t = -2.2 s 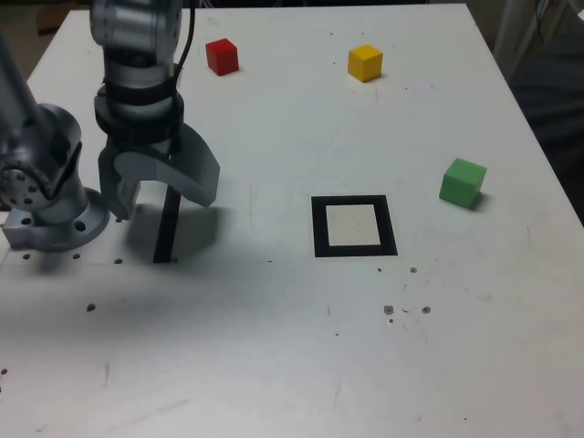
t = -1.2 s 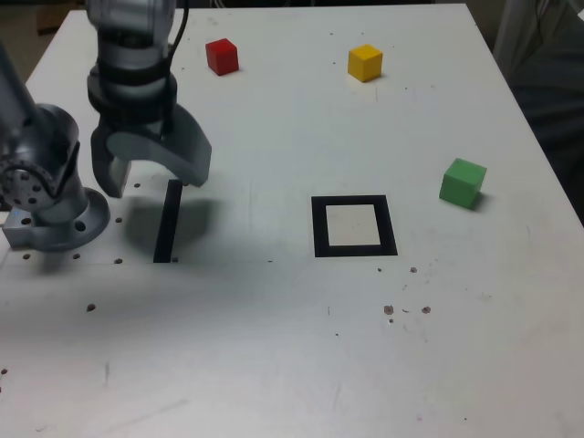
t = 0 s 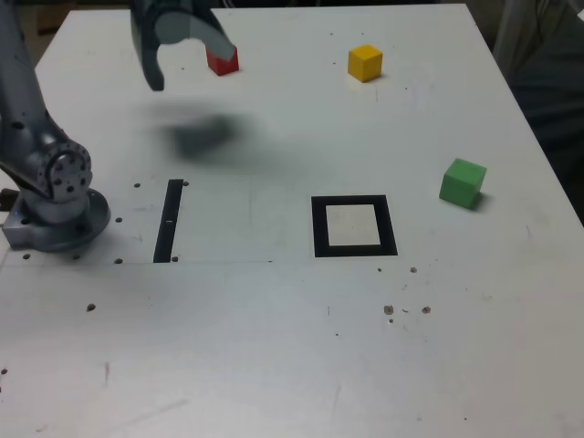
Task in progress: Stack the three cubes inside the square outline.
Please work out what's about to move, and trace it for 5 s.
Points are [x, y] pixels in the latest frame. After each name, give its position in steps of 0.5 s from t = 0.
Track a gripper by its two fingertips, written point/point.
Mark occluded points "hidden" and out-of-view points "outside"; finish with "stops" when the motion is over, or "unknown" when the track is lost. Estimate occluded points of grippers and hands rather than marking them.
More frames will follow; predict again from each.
red cube: [222, 57] [222, 57] [222, 57] [222, 57] [222, 57] [221, 57] [218, 56] [237, 75] [256, 94] [278, 123] [302, 158]
gripper: [227, 76]/[159, 80] [227, 51]/[167, 55] [238, 44]/[182, 46] [248, 52]/[196, 52] [238, 68]/[204, 67] [222, 71]/[208, 70] [223, 67]/[208, 66] [235, 74]/[219, 73] [258, 105]/[239, 103] [286, 141]/[266, 139] [307, 178]/[285, 174]

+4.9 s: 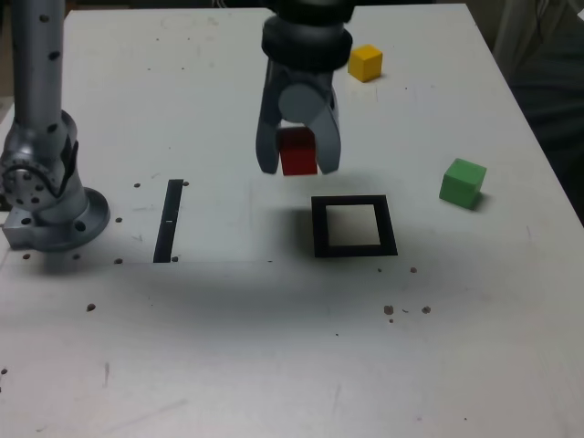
red cube: [297, 151] [319, 180] [339, 199] [351, 213] [356, 215] stops
gripper: [304, 172]/[283, 168] [328, 199]/[307, 195] [345, 221]/[324, 216] [383, 239]/[334, 227] [409, 242]/[332, 225] [389, 188]/[312, 177] [389, 120]/[316, 115] [387, 69]/[323, 73] [393, 60]/[335, 66] [399, 58]/[346, 67] [375, 69]/[347, 76]

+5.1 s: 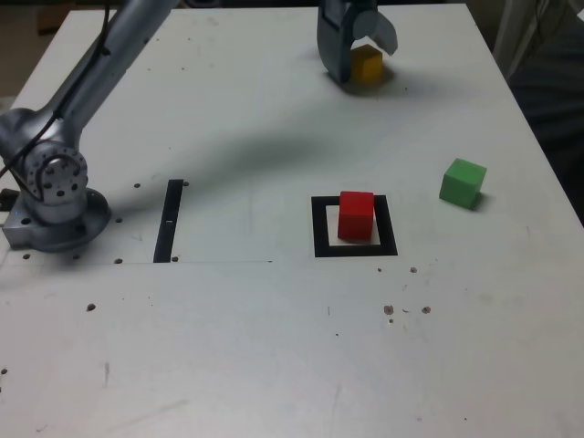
yellow cube: [366, 64] [360, 65] [353, 71] [344, 64] [339, 87] [334, 119] [339, 157] [351, 182] [355, 184] [356, 189] [357, 192]
gripper: [366, 71]/[346, 76] [360, 71]/[345, 75] [359, 78]/[342, 80] [349, 72]/[330, 72] [351, 91]/[329, 91] [349, 132]/[324, 131] [356, 172]/[329, 170] [367, 195]/[341, 192] [372, 197]/[344, 194] [417, 205]/[334, 197] [417, 183]/[334, 179]

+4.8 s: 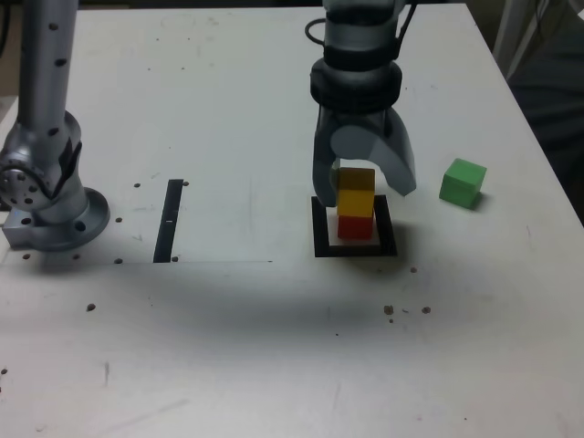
green cube: [463, 183] [463, 183] [463, 183] [463, 183] [463, 183] [463, 183] [460, 183] [447, 158] [433, 132] [395, 124] [351, 120]
gripper: [421, 199]/[337, 193] [387, 144]/[308, 141] [447, 100]/[367, 90] [496, 131]/[418, 110] [510, 182]/[436, 153] [498, 204]/[441, 179] [465, 197]/[443, 187] [462, 196]/[441, 185] [452, 158]/[429, 149] [407, 124]/[381, 118] [366, 136]/[339, 131]

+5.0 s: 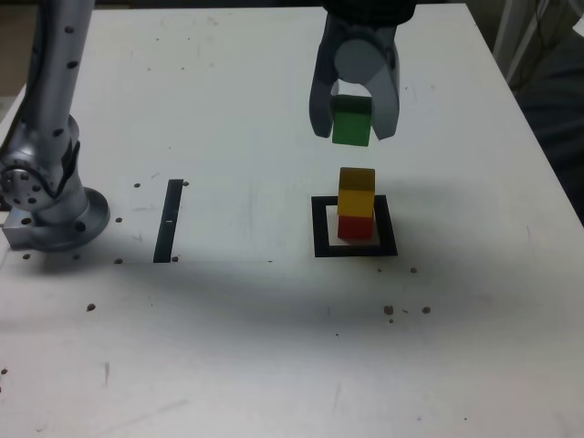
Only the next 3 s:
green cube: [351, 120] [353, 136] [359, 151] [357, 160] [356, 165] stops
gripper: [366, 136]/[339, 131] [368, 152]/[341, 147] [373, 166]/[346, 161] [392, 179]/[344, 169] [424, 185]/[337, 167] [392, 141]/[302, 129] [308, 147]/[221, 134]

